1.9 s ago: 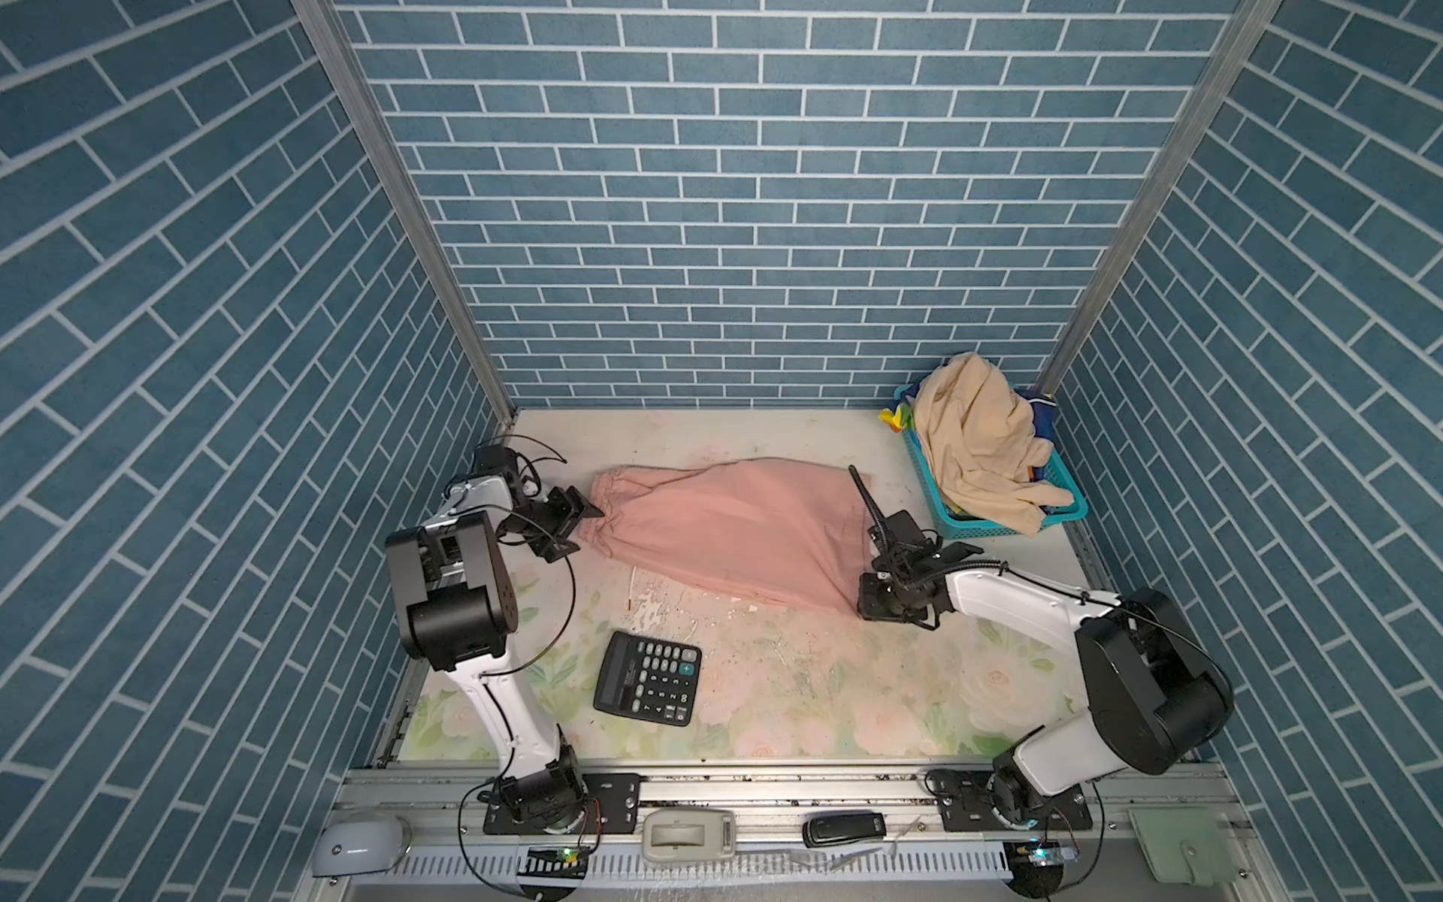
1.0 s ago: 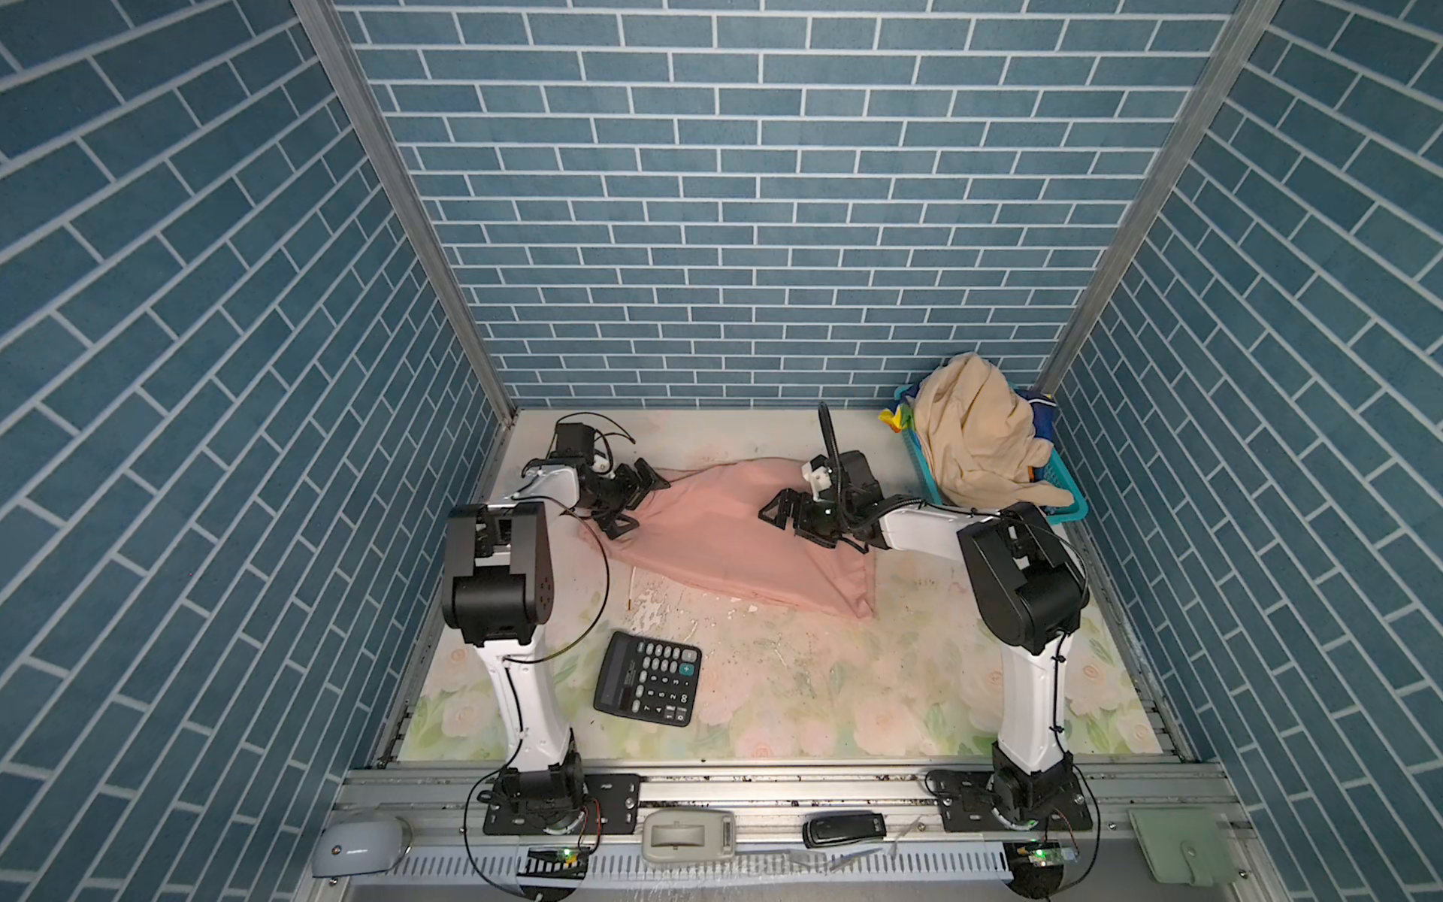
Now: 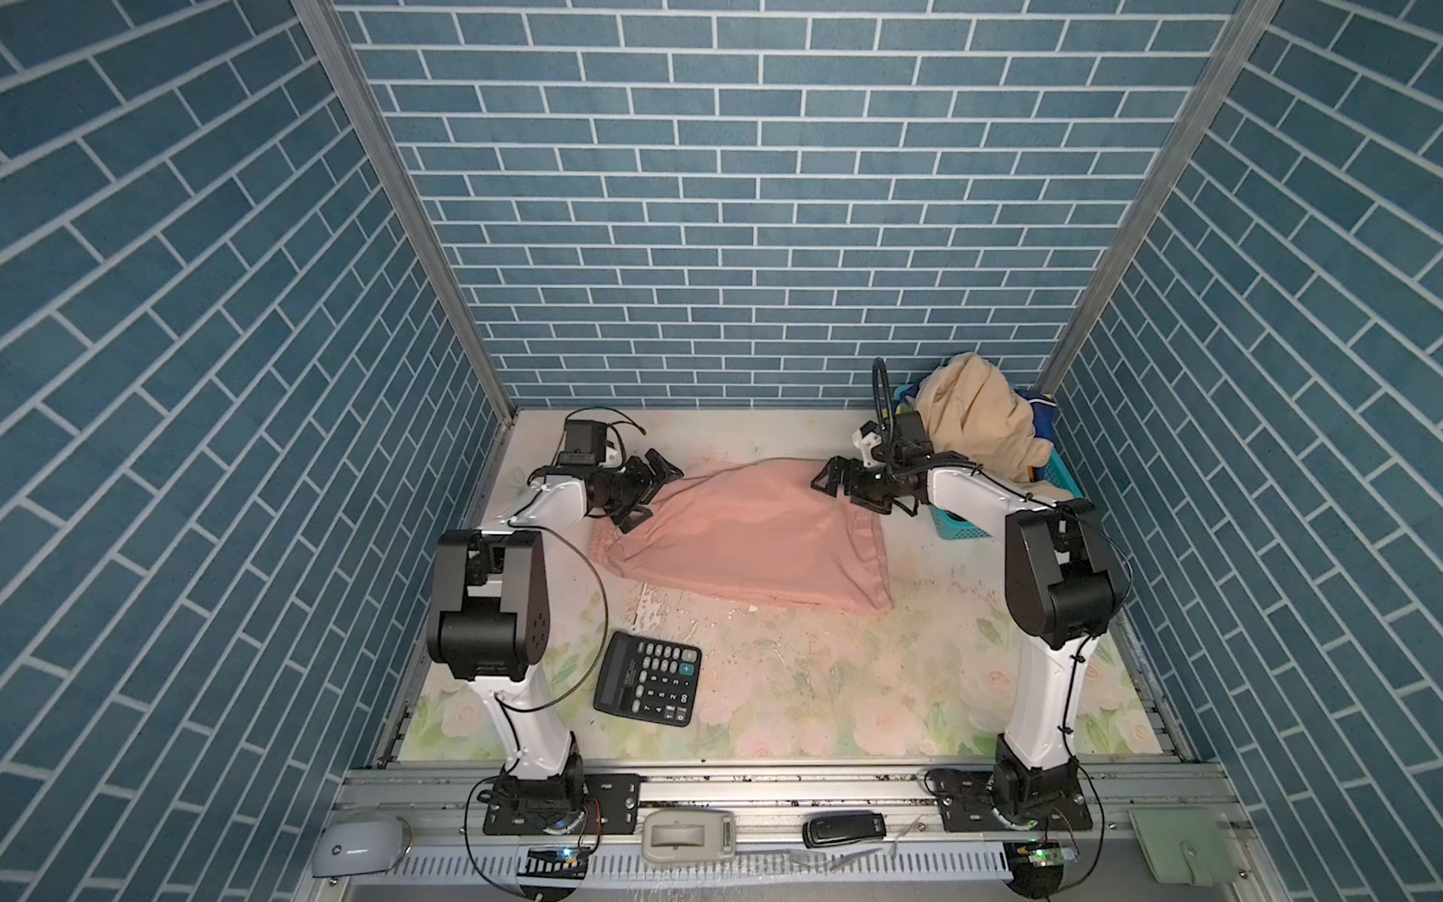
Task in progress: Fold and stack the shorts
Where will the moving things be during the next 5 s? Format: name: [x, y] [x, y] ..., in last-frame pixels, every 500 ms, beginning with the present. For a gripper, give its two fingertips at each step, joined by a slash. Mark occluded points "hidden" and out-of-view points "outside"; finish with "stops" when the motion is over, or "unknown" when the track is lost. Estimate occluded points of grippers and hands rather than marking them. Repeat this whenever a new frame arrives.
robot's left gripper: [653, 511]/[682, 474] [653, 517]/[678, 479] [652, 514]/[672, 474] [645, 513]/[660, 474] [655, 496]/[675, 456] [652, 522]/[675, 482] [651, 542]/[673, 502] [605, 517]/[635, 478] [612, 547]/[644, 518] [619, 544]/[647, 529] [644, 532]/[645, 532]
robot's right gripper: [811, 485]/[848, 499] [736, 487]/[770, 499] [690, 477]/[719, 492] [711, 446]/[738, 462] [748, 462]/[785, 473] [730, 571]/[775, 551] [744, 588]/[788, 564] [783, 565]/[828, 546] stops

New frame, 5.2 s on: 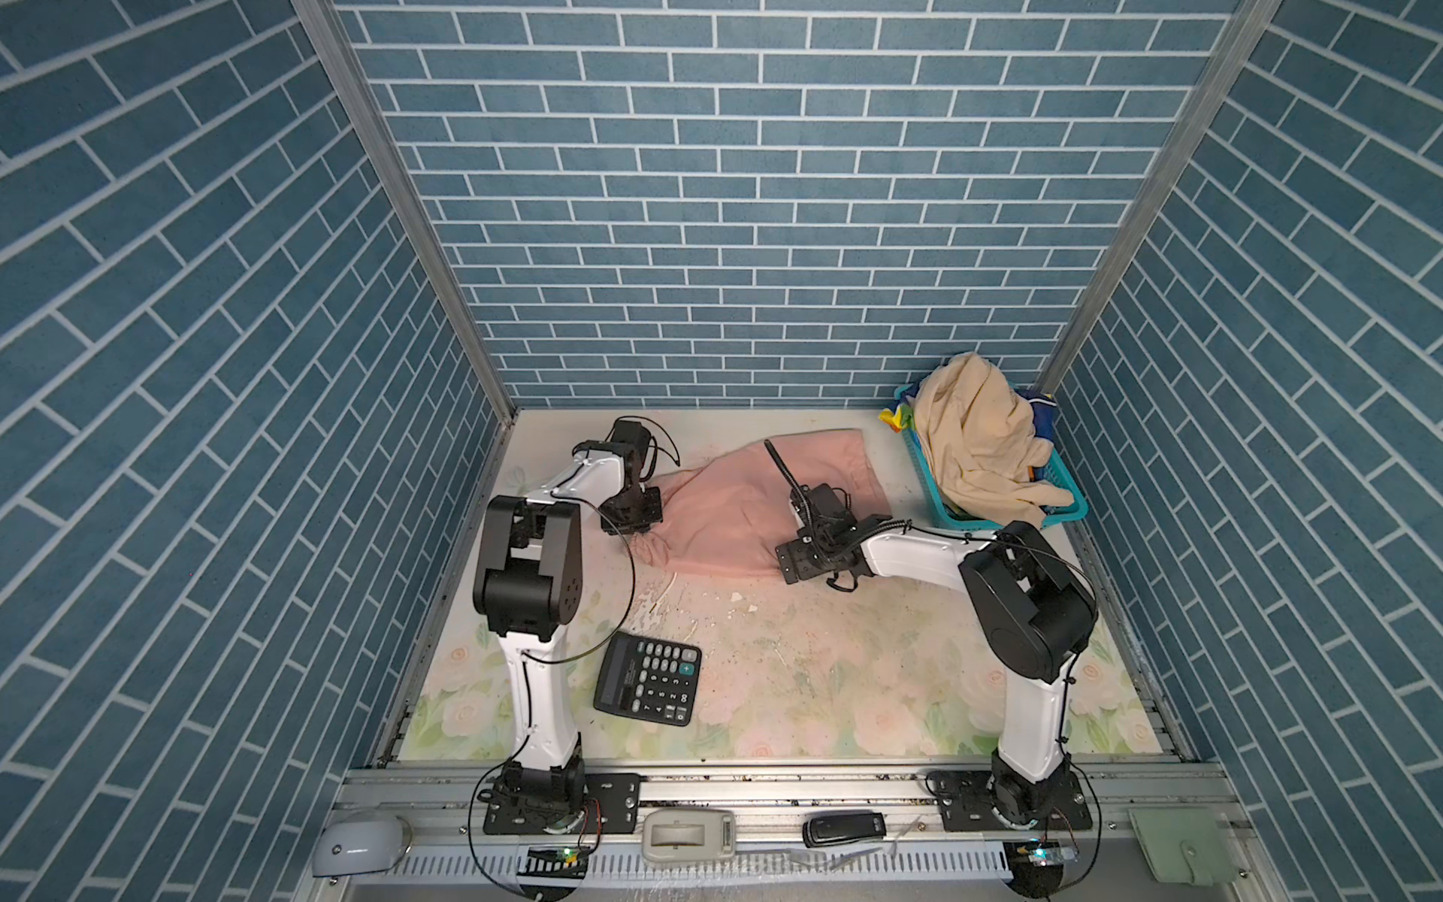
pink shorts: [760, 507] [743, 510] [726, 512] [715, 514] [726, 515] [736, 517] stops
robot's left gripper: [641, 531]/[644, 531] [616, 517]/[620, 517] [586, 487]/[591, 488] [600, 466]/[604, 468] [629, 466]/[633, 468] [673, 481]/[677, 483] [700, 491]/[704, 492] [715, 498]/[719, 498] [719, 497]/[723, 497] [720, 501]/[752, 500] [673, 453]/[722, 433]
robot's right gripper: [784, 567]/[828, 550] [788, 561]/[834, 548] [815, 528]/[856, 535] [797, 511]/[817, 519] [780, 515]/[786, 517] [781, 516]/[784, 517] [780, 516]/[782, 517] [779, 516]/[781, 517] [779, 516]/[781, 517] [777, 515]/[782, 517] [782, 504]/[813, 512]

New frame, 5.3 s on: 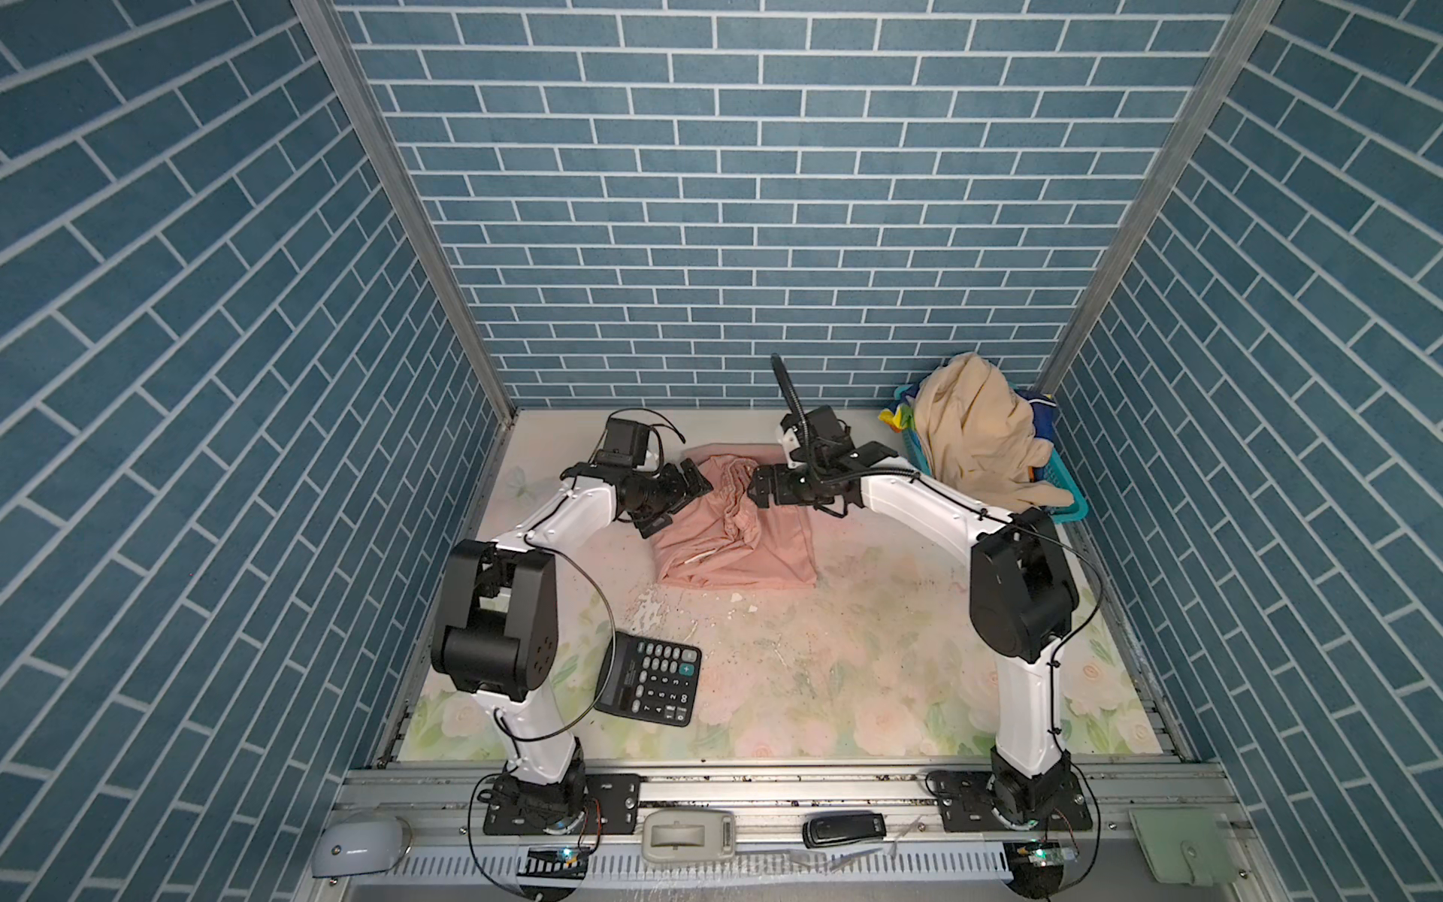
pink shorts: [740, 521] [740, 521] [742, 521] [762, 512] [763, 512] [763, 511] [758, 508] [757, 504] [755, 503] [736, 496] [708, 485]
robot's left gripper: [672, 516]/[710, 486] [655, 517]/[687, 481] [665, 520]/[696, 485] [687, 504]/[719, 471] [712, 522]/[746, 491] [711, 502]/[747, 474] [716, 472]/[743, 439] [703, 479]/[725, 444] [703, 474]/[722, 439] [668, 467]/[688, 430] [660, 457]/[678, 418]
robot's right gripper: [748, 493]/[794, 491] [723, 531]/[762, 520] [742, 513]/[752, 511] [772, 499]/[784, 499] [779, 512]/[794, 513] [779, 506]/[815, 507] [710, 527]/[747, 518] [670, 541]/[702, 533] [699, 583]/[728, 567] [730, 602]/[766, 585] [723, 513]/[769, 500]

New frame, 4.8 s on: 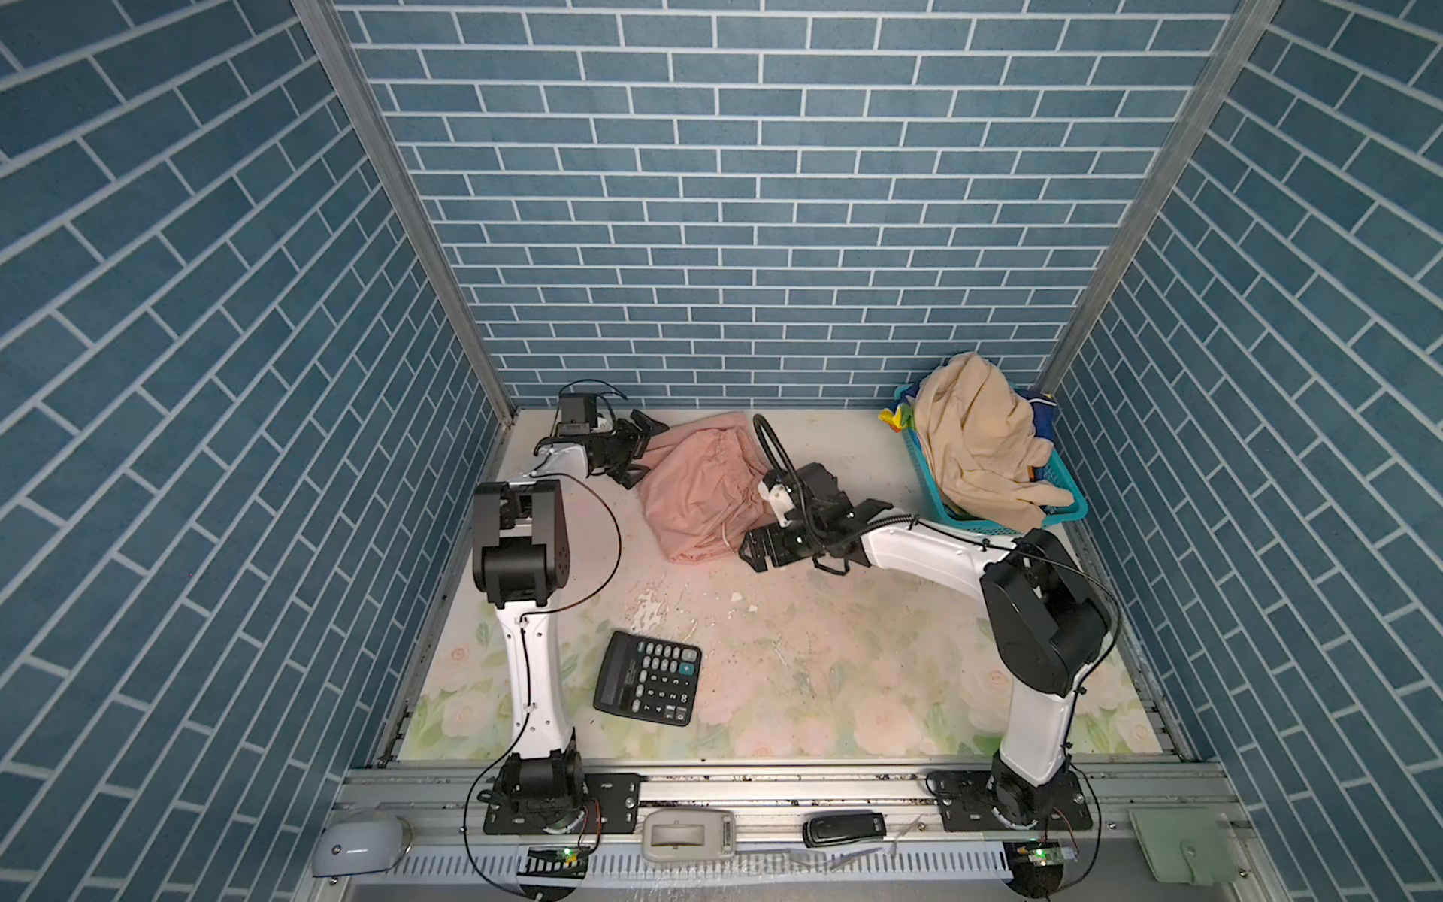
robot's left gripper: [650, 467]/[668, 427] [656, 457]/[673, 418] [649, 464]/[666, 426] [643, 469]/[659, 430] [644, 471]/[658, 433] [618, 474]/[632, 434] [632, 466]/[649, 426] [627, 483]/[650, 448] [631, 480]/[644, 461] [640, 473]/[640, 472] [640, 489]/[640, 488]
robot's right gripper: [739, 556]/[782, 542] [703, 535]/[748, 519] [657, 528]/[703, 509] [670, 545]/[709, 524] [726, 538]/[765, 523] [743, 541]/[780, 526] [759, 552]/[802, 537] [724, 540]/[763, 540] [727, 538]/[735, 538] [740, 535]/[742, 535] [759, 544]/[760, 545]

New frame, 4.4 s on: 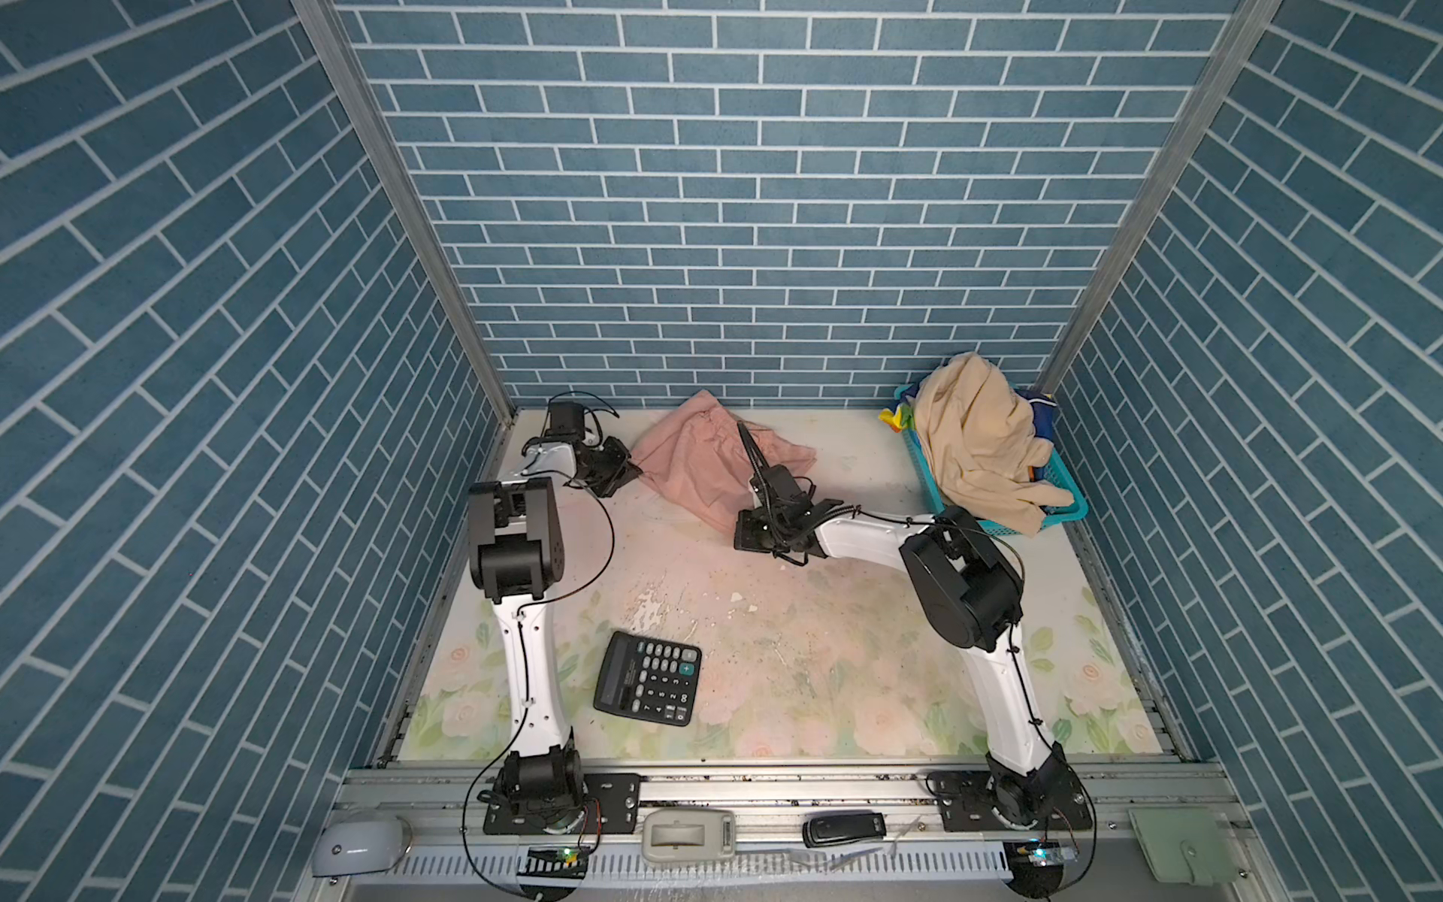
pink shorts: [717, 465] [716, 470] [715, 476] [717, 478] [728, 478] [735, 478] [735, 478] [738, 477] [741, 472] [688, 478] [622, 487]
robot's left gripper: [639, 471]/[640, 470] [641, 487]/[642, 487] [603, 481]/[621, 462] [652, 468]/[678, 431] [670, 522]/[689, 480] [685, 521]/[705, 490] [680, 535]/[703, 503] [697, 526]/[713, 501] [702, 505]/[705, 500] [653, 511]/[655, 510] [541, 471]/[543, 472]
robot's right gripper: [737, 536]/[738, 536] [759, 540]/[760, 541] [757, 558]/[781, 559] [752, 484]/[793, 490] [779, 506]/[819, 516] [800, 493]/[839, 505] [808, 502]/[847, 515] stops

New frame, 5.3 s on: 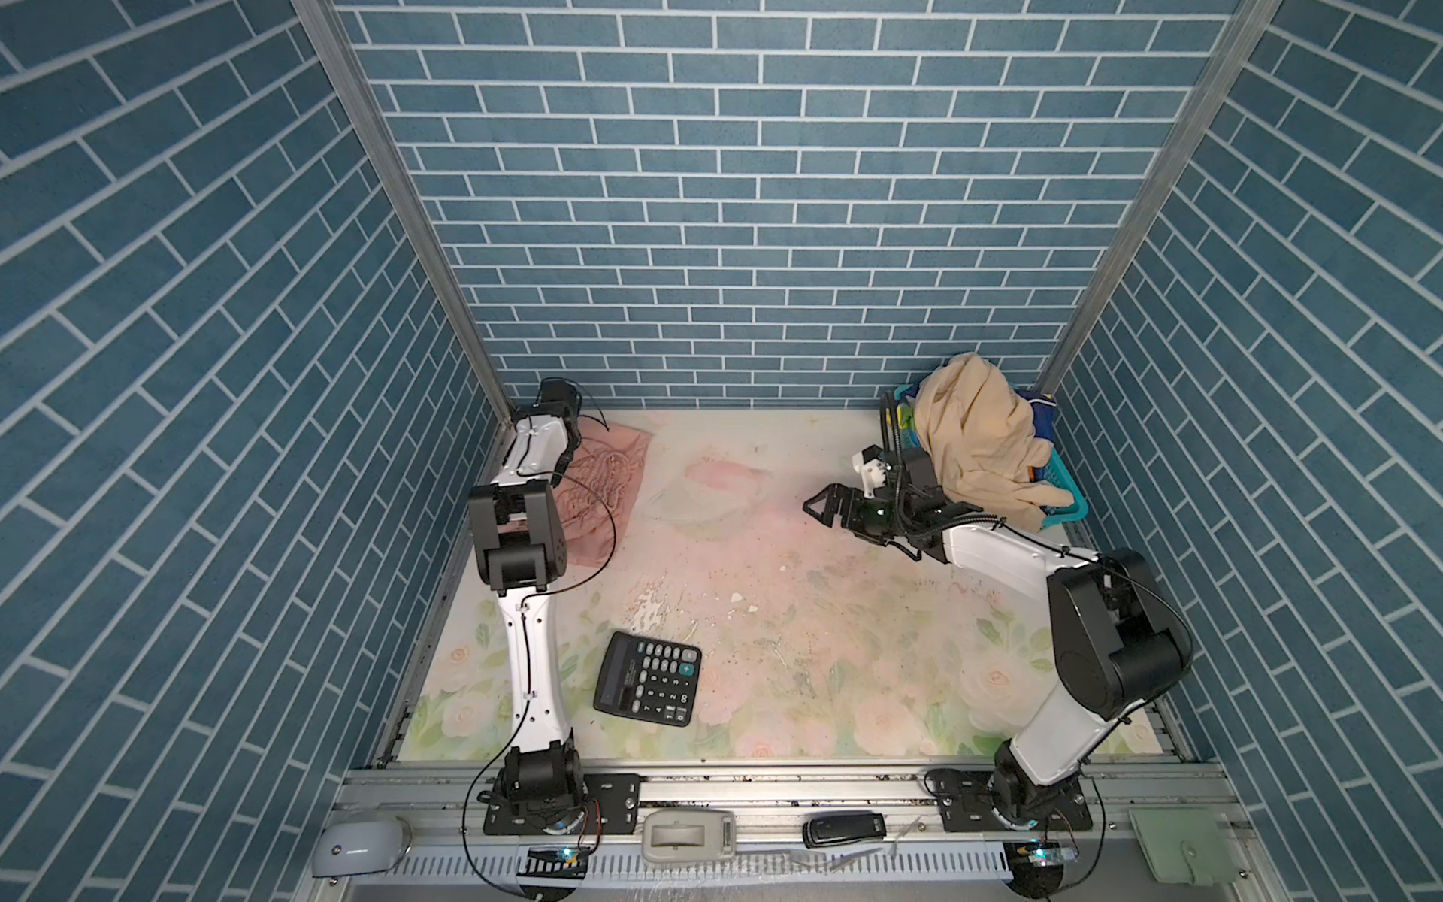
pink shorts: [582, 492] [571, 489] [561, 486] [551, 485] stops
beige shorts: [983, 442] [983, 442] [983, 442] [983, 442] [983, 442] [975, 431] [965, 418] [836, 446] [768, 508] [776, 535] [773, 537]
robot's left gripper: [517, 477]/[519, 478] [499, 466]/[501, 466] [498, 473]/[500, 473] [485, 461]/[538, 467] [705, 361]/[753, 394] [798, 428]/[844, 463] [787, 436]/[838, 467] [632, 405]/[697, 405] [624, 466]/[683, 460] [645, 513]/[695, 496] [634, 533]/[677, 506]
robot's right gripper: [804, 506]/[840, 520] [787, 492]/[822, 506] [776, 498]/[813, 510] [792, 473]/[835, 478] [962, 441]/[1018, 460] [949, 487]/[978, 497] [962, 419]/[963, 419] [841, 319]/[842, 319] [863, 481]/[891, 489] [776, 525]/[823, 516] [726, 530]/[753, 520]

